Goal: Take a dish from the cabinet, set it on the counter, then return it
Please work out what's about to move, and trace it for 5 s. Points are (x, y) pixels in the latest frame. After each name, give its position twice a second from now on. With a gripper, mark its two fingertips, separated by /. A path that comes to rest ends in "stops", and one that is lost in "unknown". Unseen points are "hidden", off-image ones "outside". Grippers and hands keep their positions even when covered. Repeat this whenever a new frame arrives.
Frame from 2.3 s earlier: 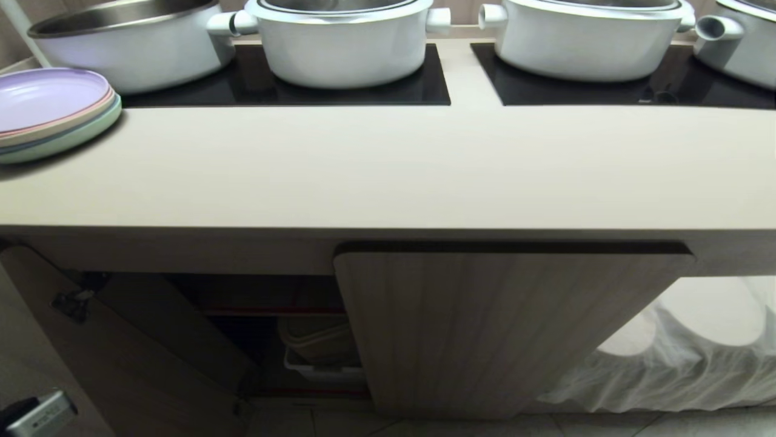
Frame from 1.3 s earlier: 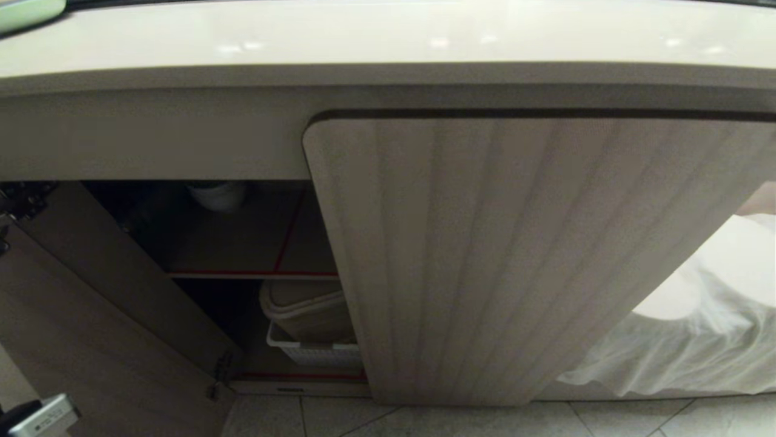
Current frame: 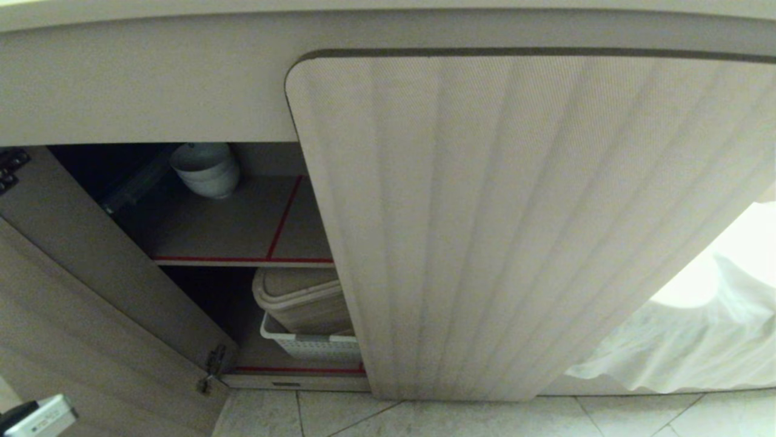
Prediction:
white bowl: hidden hidden (195, 433) (201, 424) (217, 402) (239, 372) (260, 336) (272, 314) (275, 295) (270, 288) (270, 281)
robot's left gripper: outside outside outside outside (179, 434)/(187, 428) (207, 391)/(214, 386) (228, 358)/(234, 352) (247, 331)/(252, 326) (248, 320)/(252, 314) (243, 313)/(247, 307) (244, 305)/(249, 300)

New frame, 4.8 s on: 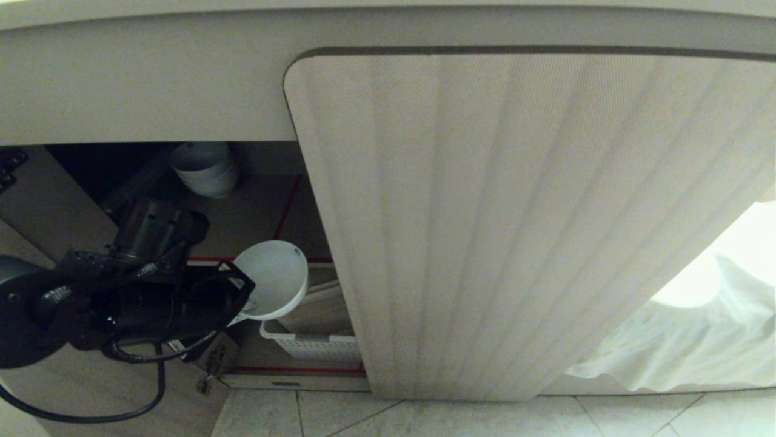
white bowl: (269, 280) (270, 282) (271, 274) (271, 262) (274, 252) (276, 245) (276, 238) (272, 231) (274, 225) (269, 221) (263, 220)
robot's left gripper: (243, 306)/(247, 301) (242, 308)/(247, 302) (241, 299)/(246, 293) (242, 290)/(247, 284) (248, 276)/(252, 270) (254, 271)/(257, 266) (256, 265)/(259, 259) (253, 257)/(255, 252) (257, 251)/(259, 245) (253, 247)/(255, 242) (248, 246)/(249, 241)

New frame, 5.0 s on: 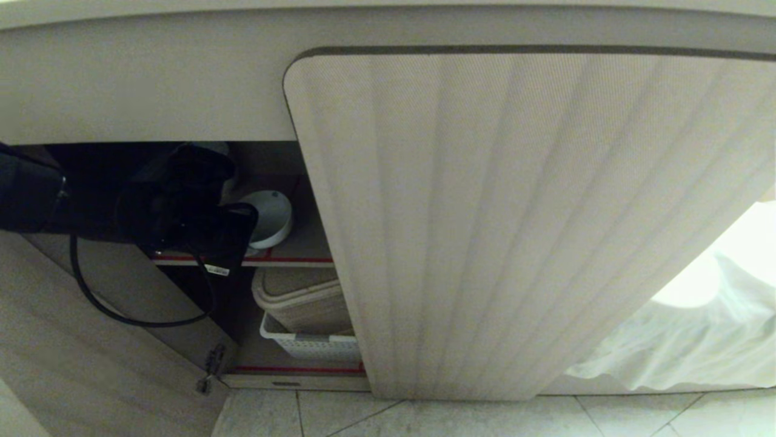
robot's left gripper: (248, 246)/(249, 241) (249, 244)/(251, 239) (251, 244)/(252, 239) (252, 243)/(253, 238) (252, 244)/(254, 239) (253, 244)/(254, 239) (253, 246)/(255, 241) (253, 246)/(255, 241) (251, 255)/(258, 233) (248, 264)/(261, 224) (247, 263)/(261, 217)

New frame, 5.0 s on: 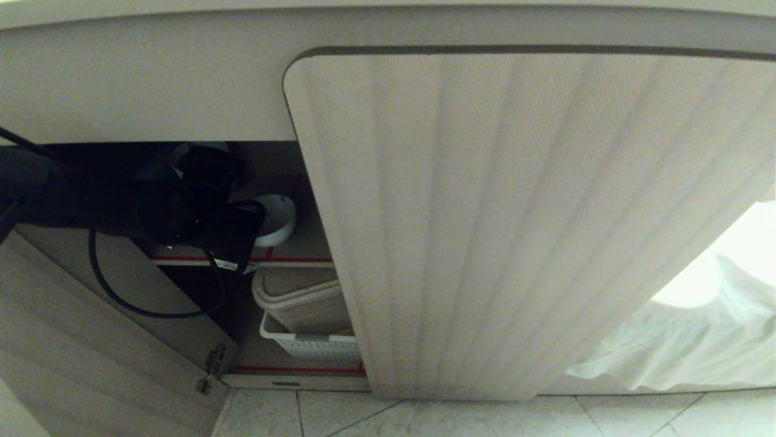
robot's left gripper: (247, 263)/(261, 217) (247, 258)/(261, 209) (247, 256)/(258, 205) (243, 263)/(256, 211) (240, 266)/(252, 213) (237, 269)/(255, 217) (230, 271)/(256, 221) (222, 270)/(251, 221) (213, 264)/(251, 222) (209, 245)/(247, 205) (209, 237)/(247, 197)

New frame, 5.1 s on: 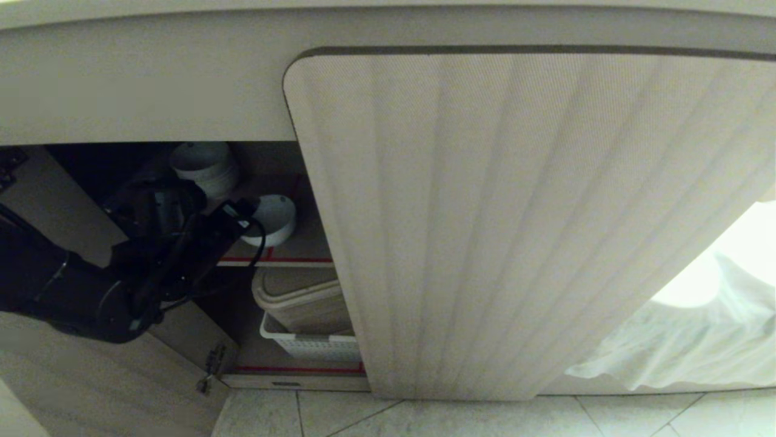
robot's left gripper: (209, 235)/(247, 197) (215, 232)/(243, 206) (227, 219)/(228, 218) (220, 226)/(221, 225) (214, 235)/(215, 234) (202, 249)/(204, 248) (182, 263)/(183, 262) (148, 296)/(150, 295) (112, 310)/(114, 309) (92, 331)/(95, 330) (66, 394)/(69, 394)

